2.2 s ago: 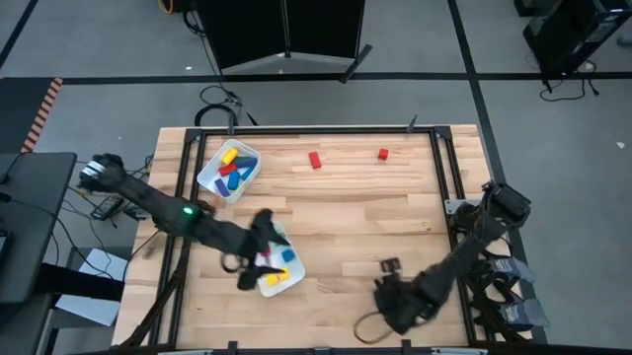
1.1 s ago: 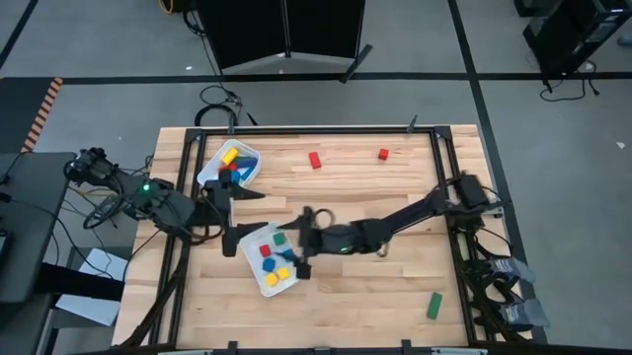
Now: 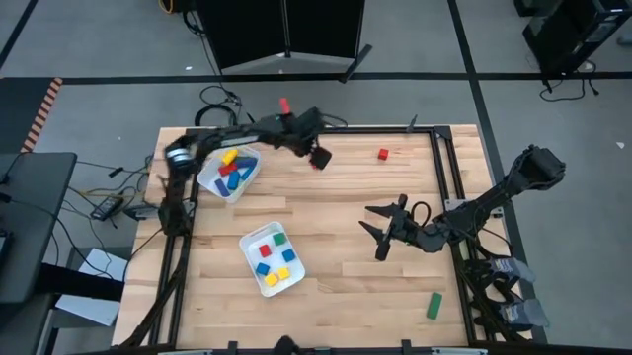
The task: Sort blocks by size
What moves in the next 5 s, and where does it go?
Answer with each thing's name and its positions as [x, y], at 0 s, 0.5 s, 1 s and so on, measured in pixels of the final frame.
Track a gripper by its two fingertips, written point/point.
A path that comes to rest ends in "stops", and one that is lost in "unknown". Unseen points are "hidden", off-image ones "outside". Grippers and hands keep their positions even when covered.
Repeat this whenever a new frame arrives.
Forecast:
robot's left gripper: [307, 150]/[319, 159] [310, 145]/[326, 151] [309, 155]/[325, 160] [310, 159]/[326, 165] [310, 162]/[325, 168] [311, 162]/[318, 165] [309, 163]/[315, 167] [290, 155]/[296, 160] [240, 170]/[247, 173] [225, 170]/[242, 175] [249, 157]/[267, 166]
robot's right gripper: [359, 222]/[366, 208] [359, 219]/[365, 204] [359, 218]/[365, 203] [359, 218]/[365, 203] [359, 218]/[365, 204] [359, 218]/[365, 204] [359, 218]/[365, 204] [359, 218]/[365, 204] [359, 218]/[364, 204] [359, 197]/[368, 187] [371, 171]/[384, 162]

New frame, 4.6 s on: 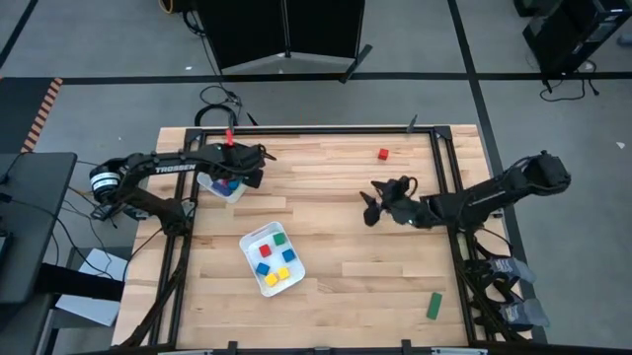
small red cube: [383, 154] hidden hidden hidden hidden hidden [300, 225] [277, 263] [277, 254] stops
robot's left gripper: [226, 169]/[245, 175] [252, 154]/[269, 163] [257, 154]/[273, 164] [262, 156]/[278, 166] [258, 162]/[273, 173] [254, 160]/[269, 172] [262, 154]/[276, 166] [268, 162]/[281, 176] [292, 185]/[302, 203] [363, 237]/[364, 259] [410, 272]/[407, 295]
robot's right gripper: [360, 193]/[371, 183] [375, 165]/[389, 156] [376, 156]/[394, 152] [374, 160]/[390, 156] [381, 155]/[389, 154] [346, 171]/[353, 167] [299, 231]/[301, 223] [274, 268]/[276, 254] [325, 247]/[329, 229] [386, 262]/[383, 242] [410, 272]/[404, 251]

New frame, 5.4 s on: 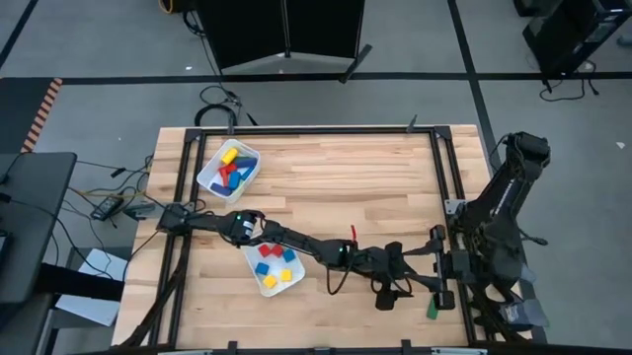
robot's left gripper: [415, 275]/[413, 297] [416, 266]/[416, 287] [408, 258]/[408, 272] [410, 265]/[410, 279] [404, 274]/[403, 288] [398, 264]/[398, 277] [391, 223]/[393, 235] [356, 201]/[356, 215] [344, 221]/[343, 236] [344, 222]/[343, 236] [339, 219]/[336, 234]
robot's right gripper: [404, 275]/[402, 255] [400, 305]/[397, 285] [423, 310]/[419, 292] [406, 271]/[411, 253] [407, 262]/[413, 243] [415, 291]/[415, 267] [439, 314]/[437, 293] [443, 332]/[435, 313] [443, 317]/[432, 302] [441, 312]/[430, 298] [433, 308]/[428, 301]

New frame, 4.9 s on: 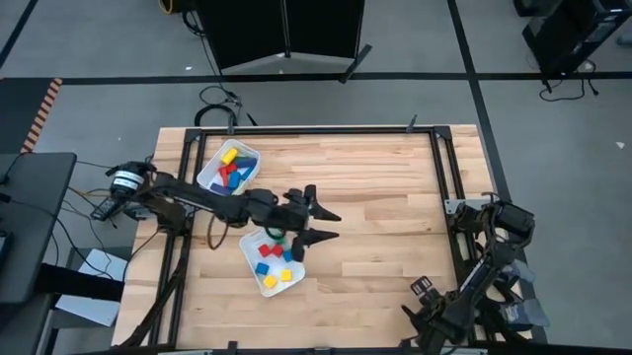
green rectangular block: hidden hidden [273, 185] hidden hidden [242, 160] stops
robot's left gripper: [342, 220]/[340, 235] [307, 202]/[303, 218] [253, 172]/[252, 187] [229, 164]/[227, 180] [228, 167]/[227, 182] [234, 178]/[235, 189] [253, 200]/[253, 201] [251, 200]/[251, 200] [246, 205]/[246, 205] stops
robot's right gripper: [435, 309]/[429, 301] [406, 297]/[402, 290] [312, 234]/[311, 226] [241, 166]/[243, 158] [222, 163]/[229, 147] [243, 167]/[243, 163] [335, 187]/[335, 187] [372, 202]/[372, 202] [390, 203]/[390, 203] [394, 209]/[394, 206] [394, 209]/[394, 206]

